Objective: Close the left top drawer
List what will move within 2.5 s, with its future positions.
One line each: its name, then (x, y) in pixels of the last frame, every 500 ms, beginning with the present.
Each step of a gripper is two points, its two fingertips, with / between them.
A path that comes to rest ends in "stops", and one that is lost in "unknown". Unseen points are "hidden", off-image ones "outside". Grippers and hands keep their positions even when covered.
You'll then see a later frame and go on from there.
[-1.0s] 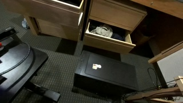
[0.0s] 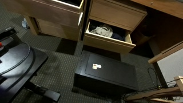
wooden drawer: (47, 10) (47, 10) (47, 10) (47, 10) (51, 9) (57, 6)
black robot gripper: outside outside (49, 14)/(56, 20) (54, 13)/(60, 20) outside outside

